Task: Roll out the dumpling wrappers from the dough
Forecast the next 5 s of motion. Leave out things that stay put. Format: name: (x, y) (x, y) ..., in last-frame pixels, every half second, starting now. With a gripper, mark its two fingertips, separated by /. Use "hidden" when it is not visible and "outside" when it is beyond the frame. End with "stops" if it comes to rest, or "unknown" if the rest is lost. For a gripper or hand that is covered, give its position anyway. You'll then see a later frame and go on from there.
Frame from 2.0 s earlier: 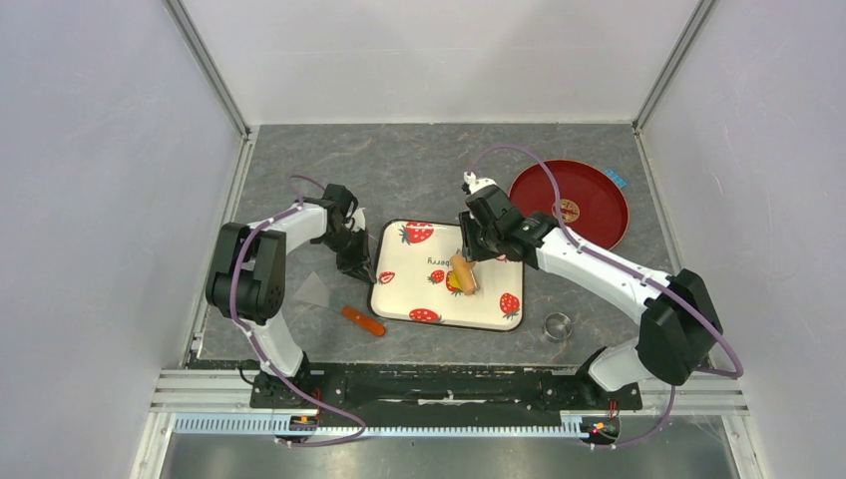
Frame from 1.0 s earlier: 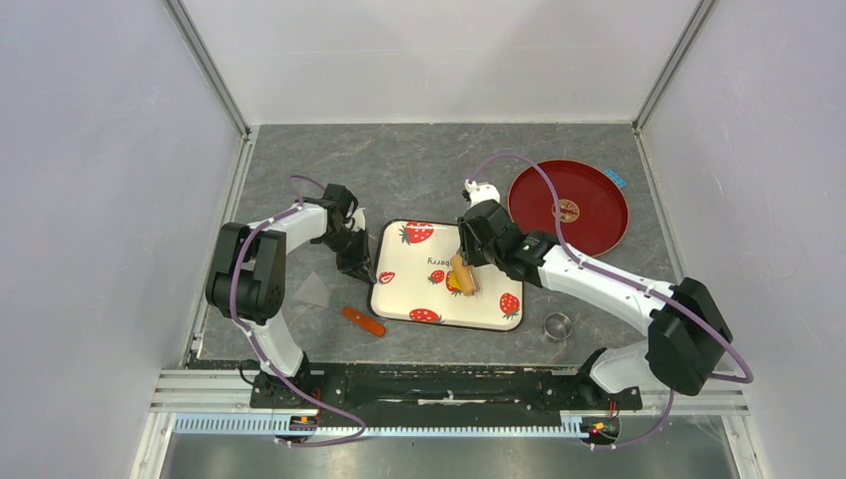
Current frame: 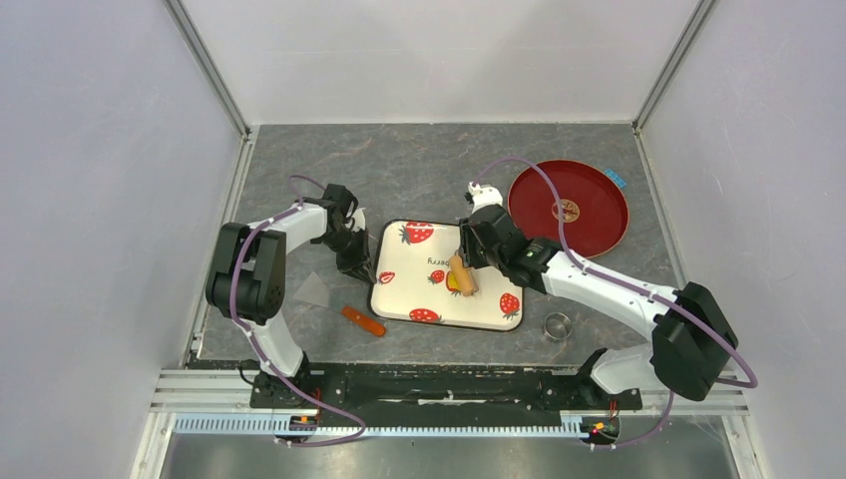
wooden dough roller: (467, 269) (466, 269) (464, 269) (464, 269) (462, 270) (459, 271) (441, 285) (444, 279) (453, 269) (455, 272) (463, 271)
yellow dough: (455, 279) (455, 279) (455, 279) (455, 279) (455, 279) (454, 280) (437, 293) (438, 289) (444, 281) stops
robot's left gripper: (374, 281)/(374, 281) (374, 281)/(374, 281) (374, 281)/(375, 281) (374, 281)/(375, 281) (374, 281)/(375, 281) (374, 281)/(375, 281) (374, 281)/(375, 281) (374, 280)/(374, 280) (369, 262)/(380, 261) (406, 263)/(417, 262) (435, 275)/(444, 275)
robot's right gripper: (461, 257)/(471, 254) (459, 257)/(469, 255) (457, 258)/(467, 255) (455, 258)/(465, 255) (455, 258)/(465, 256) (454, 259)/(464, 256) (437, 274)/(447, 272) (444, 256)/(454, 254) (451, 240)/(461, 239) (459, 249)/(467, 251) (477, 250)/(485, 253)

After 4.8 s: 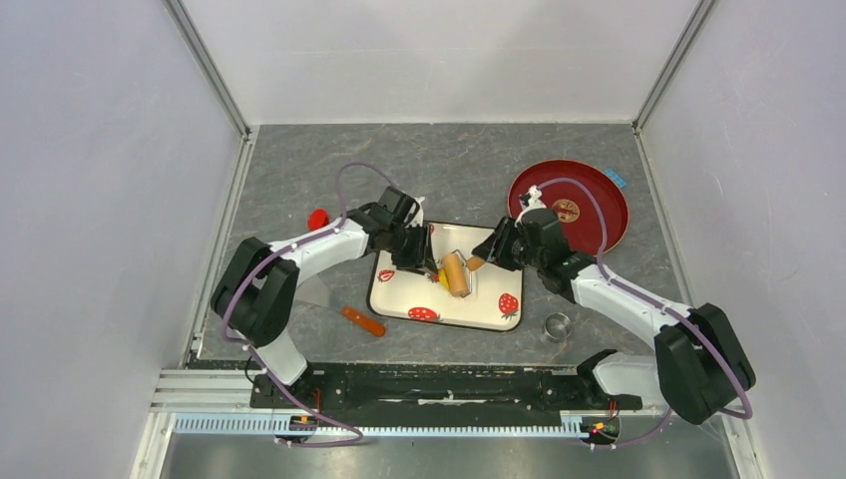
wooden dough roller: (463, 271) (464, 271) (475, 272) (478, 270) (470, 265) (460, 260) (451, 256) (449, 260) (445, 269) stops
robot's left gripper: (427, 272)/(436, 272) (438, 280)/(448, 279) (434, 281)/(438, 281) (420, 279)/(439, 278) (377, 261)/(393, 253) (363, 272)/(376, 267) (379, 268)/(379, 268) stops
robot's right gripper: (475, 251)/(483, 254) (477, 250)/(485, 253) (487, 250)/(495, 254) (489, 252)/(498, 255) (478, 222)/(486, 220) (470, 220)/(477, 215) (441, 247)/(446, 238) (440, 256)/(444, 246) (432, 264)/(435, 254) (433, 265)/(436, 255) (433, 273)/(437, 262)

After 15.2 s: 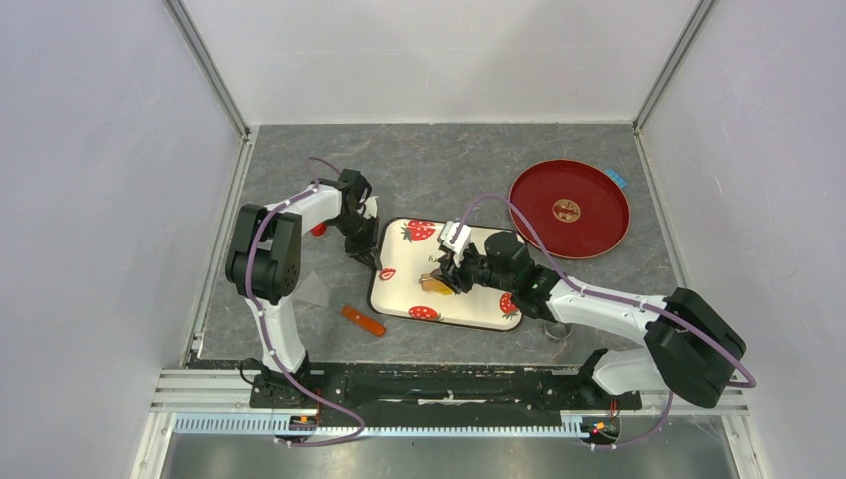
wooden dough roller: (443, 278) (444, 289) (453, 304) (453, 291) (447, 267) (447, 259) (455, 258) (471, 256) (478, 254) (477, 259) (473, 261)
yellow dough: (444, 286) (445, 295) (453, 317) (455, 306) (446, 283) stops
robot's left gripper: (378, 268)/(378, 268) (377, 268)/(377, 268) (377, 268)/(377, 268) (377, 268)/(377, 268) (376, 266)/(376, 266) (363, 256)/(375, 255) (382, 248)/(392, 249) (426, 257)/(432, 257) (451, 253)/(460, 253) (426, 238)/(434, 235) (365, 247)/(376, 242)
robot's right gripper: (432, 281)/(437, 271) (432, 297)/(436, 287) (437, 305)/(442, 297) (437, 282)/(443, 276) (428, 252)/(435, 246) (436, 248)/(444, 244) (444, 245)/(452, 242) (464, 242)/(472, 240) (475, 236)/(483, 238) (474, 239)/(483, 240) (463, 247)/(472, 246)

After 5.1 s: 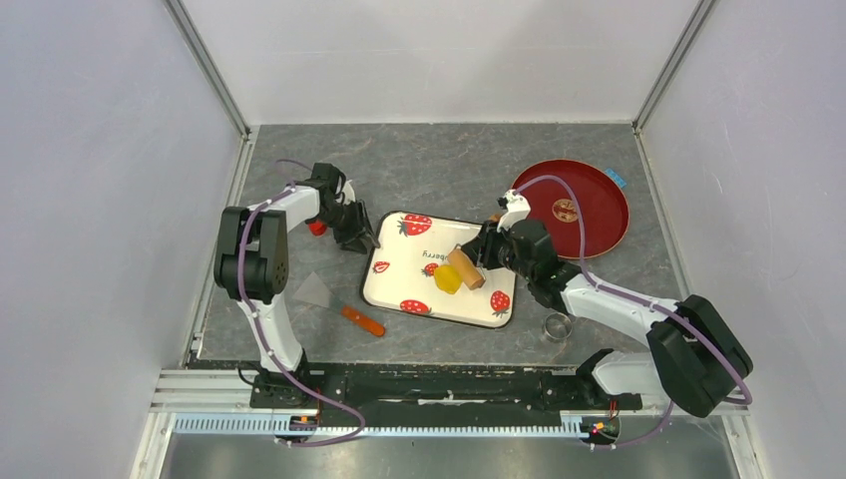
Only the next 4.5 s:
wooden dough roller: (472, 261) (471, 253) (464, 244) (463, 248) (463, 249) (462, 252) (461, 255) stops
strawberry-print tray: (440, 269) (451, 255) stops
robot's right gripper: (463, 246)/(472, 244) (464, 239)/(472, 237) (457, 229)/(466, 227) (455, 236)/(464, 235) (453, 238)/(462, 237) (458, 241)/(468, 240) (460, 244)/(469, 244) stops

